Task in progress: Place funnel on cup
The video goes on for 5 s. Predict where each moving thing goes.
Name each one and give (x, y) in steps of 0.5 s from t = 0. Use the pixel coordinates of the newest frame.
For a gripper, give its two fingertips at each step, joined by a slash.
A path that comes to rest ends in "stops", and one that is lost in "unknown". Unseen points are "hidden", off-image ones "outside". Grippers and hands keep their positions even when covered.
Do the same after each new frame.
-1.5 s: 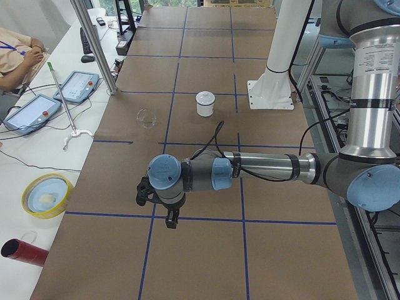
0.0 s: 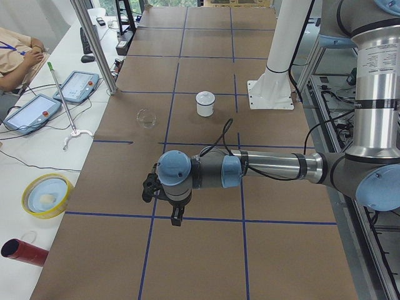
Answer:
white round lid: (205, 97) (205, 97) (205, 97) (205, 97) (205, 97) (205, 97) (205, 97) (205, 97) (203, 94) (200, 88) (196, 82)
robot's left gripper: (179, 219)/(184, 195) (174, 187)/(178, 166) (178, 133)/(179, 116) (196, 104)/(194, 90) (204, 96)/(202, 86) (204, 97)/(202, 88) (205, 98)/(204, 90) (206, 98)/(204, 91) (206, 97)/(204, 92) (205, 91)/(204, 87) (198, 80)/(197, 76)

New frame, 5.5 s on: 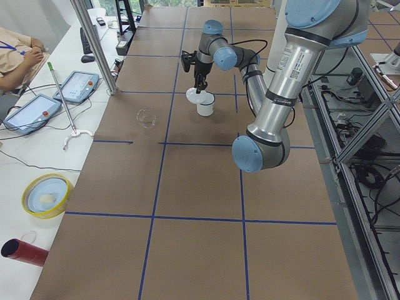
white round lid: (196, 96) (197, 109) (197, 122) (198, 131) stops
robot's left gripper: (198, 95)/(196, 90) (198, 115)/(197, 111) (198, 127)/(197, 122) (198, 131)/(197, 127) (200, 133)/(198, 128) (193, 125)/(188, 114) (165, 119)/(156, 106) (152, 119)/(141, 107) (149, 119)/(140, 107) (148, 118)/(140, 108) (145, 117)/(139, 109)

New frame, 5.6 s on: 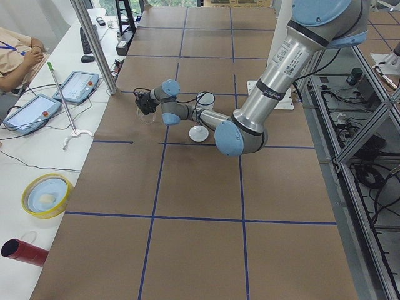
clear glass funnel: (146, 114) (156, 99) (166, 84) (182, 85) (199, 86) (206, 89) (205, 93) (206, 94) stops
robot's left gripper: (141, 107)/(140, 106) (142, 90)/(141, 90) (158, 78)/(157, 78) (185, 81)/(184, 81) (200, 84)/(200, 84) (200, 86)/(200, 86) (202, 91)/(201, 90) (202, 92)/(202, 91) stops

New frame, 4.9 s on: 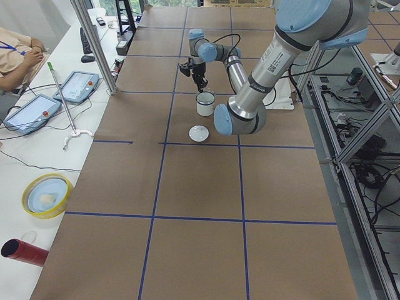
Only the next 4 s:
robot's left gripper: (202, 94)/(201, 93) (202, 93)/(197, 88) (188, 91)/(184, 83) (163, 107)/(164, 95) (139, 153)/(146, 136) (134, 215)/(143, 192) (137, 232)/(145, 207) (143, 226)/(150, 201) (146, 222)/(152, 197)

